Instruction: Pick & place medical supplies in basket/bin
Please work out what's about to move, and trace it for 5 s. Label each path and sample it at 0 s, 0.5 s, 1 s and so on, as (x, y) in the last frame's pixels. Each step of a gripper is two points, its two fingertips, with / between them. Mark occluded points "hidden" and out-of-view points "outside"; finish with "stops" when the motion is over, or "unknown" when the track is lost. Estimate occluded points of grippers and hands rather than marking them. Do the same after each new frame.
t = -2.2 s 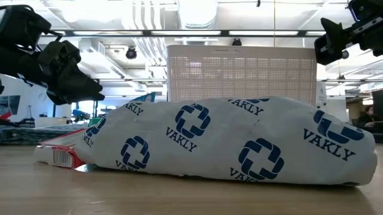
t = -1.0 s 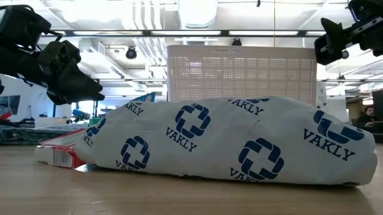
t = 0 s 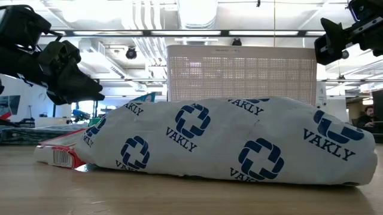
white gauze roll: hidden hidden hidden hidden hidden hidden hidden hidden hidden (239, 52) (212, 11)
robot's right gripper: outside/(323, 20) outside/(323, 20) (324, 20)/(312, 49) (320, 47)/(326, 75) (356, 99)/outside outside outside outside (353, 135)/(373, 130) (216, 35)/(225, 44) (232, 42)/(242, 45)

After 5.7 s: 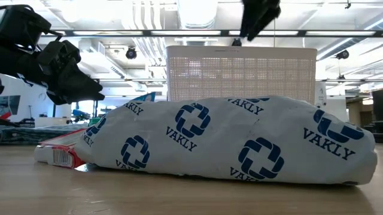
robot's left gripper: (101, 102)/(101, 96) (101, 102)/(101, 96) (101, 102)/(101, 96) (101, 102)/(101, 96) (101, 102)/(101, 96) (103, 100)/(103, 94) (110, 76)/(113, 69) (116, 78)/(122, 76) (132, 109)/(138, 110) (127, 130)/(135, 132) (134, 100)/(138, 100)
robot's right gripper: (244, 36)/(249, 40) (242, 55)/(236, 59) (216, 107)/(213, 102) (231, 121)/(232, 119) (215, 18)/(222, 22) (223, 49)/(236, 53) (218, 49)/(231, 54) (235, 53)/(247, 53) (256, 52)/(272, 49) stops

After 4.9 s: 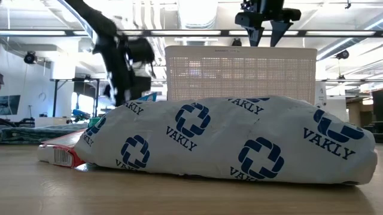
red bandage roll: hidden hidden hidden hidden hidden hidden (139, 47) (186, 29) hidden hidden hidden
robot's left gripper: (132, 116)/(137, 116) (172, 8)/(176, 2) (189, 41)/(199, 33) (119, 67)/(132, 65) (116, 119)/(134, 115) (117, 131)/(127, 130) (127, 74)/(130, 72) (189, 22)/(193, 19) (158, 34)/(167, 28) (94, 67)/(111, 68) (92, 125)/(114, 122)
robot's right gripper: (254, 51)/(271, 48) (254, 51)/(270, 46) (268, 27)/(284, 27) (268, 30)/(284, 28) (266, 36)/(280, 33) (265, 36)/(280, 32) (266, 35)/(281, 31) (267, 36)/(281, 32) (269, 34)/(282, 30) (265, 32)/(279, 28) (262, 32)/(277, 28)

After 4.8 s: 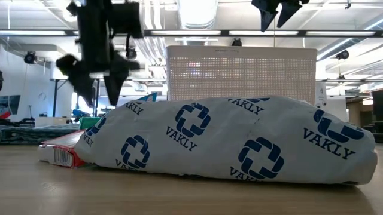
amber pill bottle with white cap: hidden hidden hidden (178, 15) (209, 43) hidden hidden hidden hidden hidden hidden
robot's left gripper: (92, 107)/(112, 106) (88, 138)/(109, 136) (144, 92)/(152, 89) (182, 12)/(189, 7) (197, 42)/(210, 35) (167, 11)/(174, 3) (136, 26)/(144, 14) (118, 23)/(122, 6) (110, 18)/outside (110, 23)/(113, 5) (114, 33)/(118, 17)
robot's right gripper: (263, 32)/(277, 28) (261, 31)/(276, 28) (261, 32)/(276, 28) (261, 32)/(277, 29) (264, 34)/(278, 32) (278, 9)/(279, 22) (317, 36)/(288, 50) (318, 95)/(278, 100) (312, 154)/(276, 145) (312, 145)/(302, 142) (249, 5)/(257, 15)

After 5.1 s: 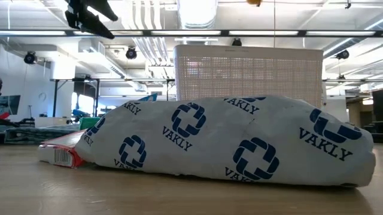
small green box: (95, 127) (95, 127) (95, 127) (96, 127) (98, 127) hidden (110, 71) (185, 11) (205, 44) hidden hidden
robot's left gripper: (114, 35)/(118, 21) (80, 66)/(88, 56) (79, 64)/(83, 51) (99, 98)/(87, 96) (104, 124)/(92, 126) (110, 129)/(105, 130) (126, 55)/(126, 54) (193, 1)/outside (195, 15)/(204, 7) (136, 38)/(145, 34) (147, 98)/(162, 89)
robot's right gripper: outside (238, 23)/(251, 32) (230, 27)/(241, 33) (233, 29)/(241, 32) (233, 30)/(241, 33) (233, 30)/(242, 33) (233, 30)/(242, 33) (242, 18)/(254, 18) (266, 20)/(278, 24) (267, 25)/(278, 35) (267, 24)/(280, 33)

